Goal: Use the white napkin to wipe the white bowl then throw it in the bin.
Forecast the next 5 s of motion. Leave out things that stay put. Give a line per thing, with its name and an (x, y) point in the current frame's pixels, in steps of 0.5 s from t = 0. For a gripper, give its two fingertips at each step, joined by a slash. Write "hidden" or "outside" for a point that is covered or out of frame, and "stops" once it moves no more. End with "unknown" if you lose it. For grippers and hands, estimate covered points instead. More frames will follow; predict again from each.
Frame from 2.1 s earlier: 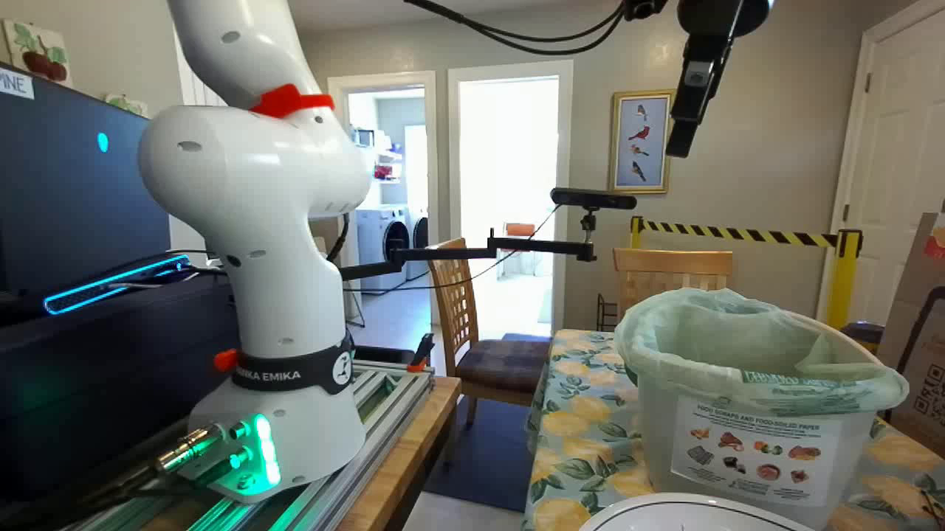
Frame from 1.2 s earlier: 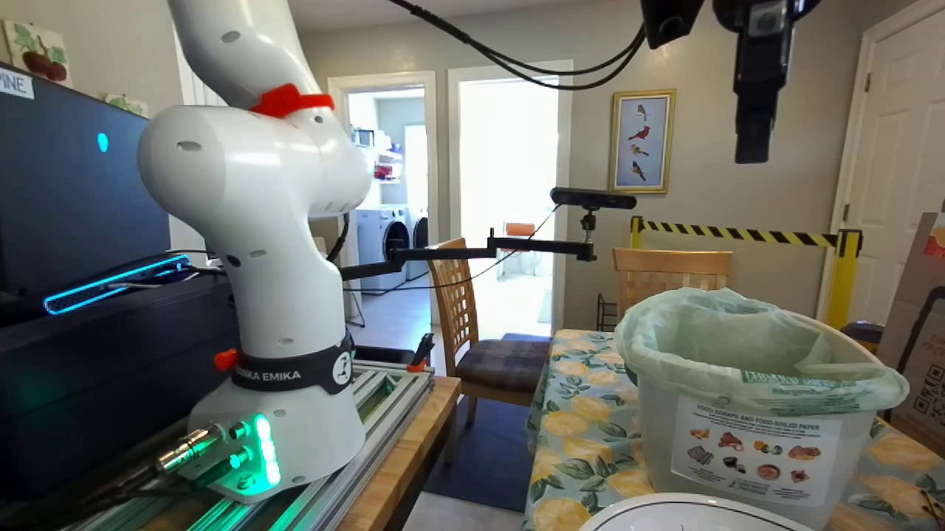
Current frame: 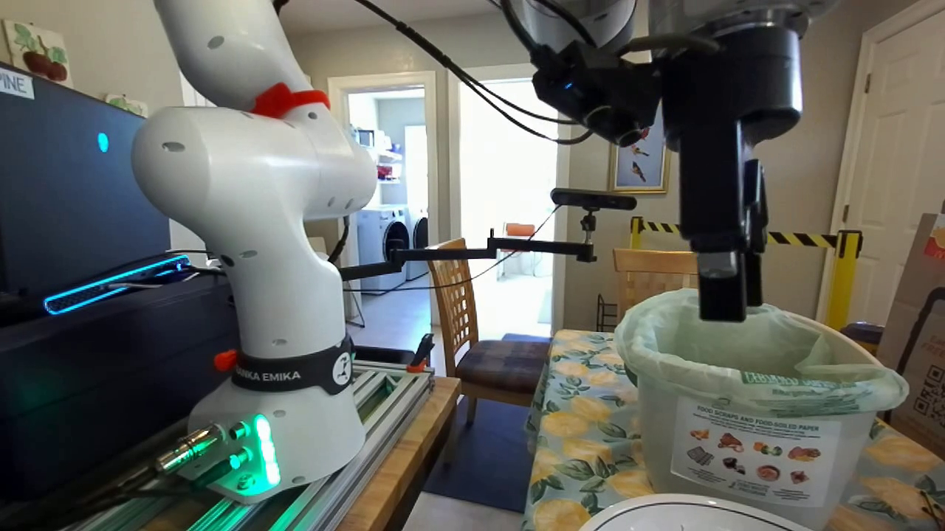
gripper: (731, 319)/(748, 306) (712, 338)/(732, 325) (821, 433)/(773, 396) outside/(805, 508) outside/(800, 530) outside outside outside outside outside outside

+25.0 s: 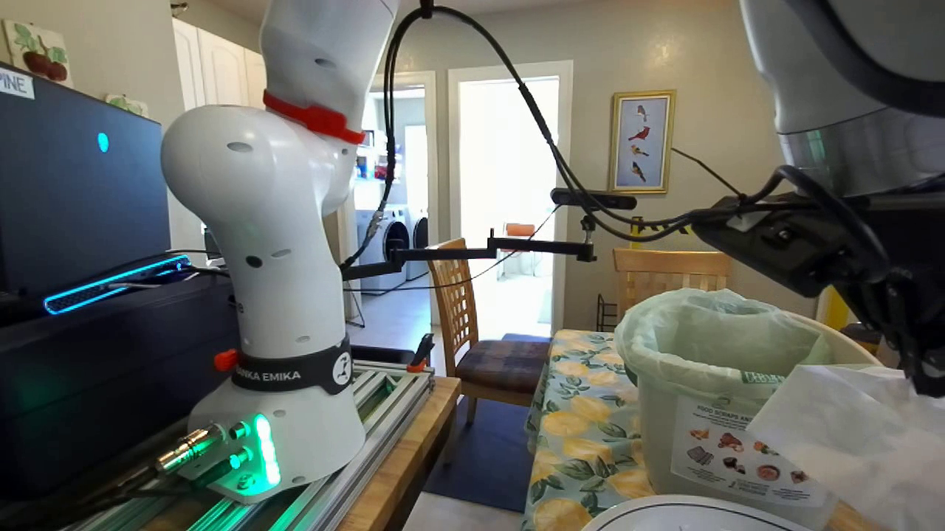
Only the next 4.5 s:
white napkin: (877, 450) (848, 414) (816, 382) (775, 351) (748, 339) (749, 358) (756, 378) hidden hidden hidden
gripper: (929, 393)/(927, 392) (870, 354)/(868, 353) (828, 331)/(827, 330) (778, 297)/(777, 297) (744, 294)/(743, 293) (737, 327)/(731, 322) (770, 360)/(735, 327) (850, 371)/(787, 322) (891, 408)/(821, 356) (938, 433)/(857, 380)

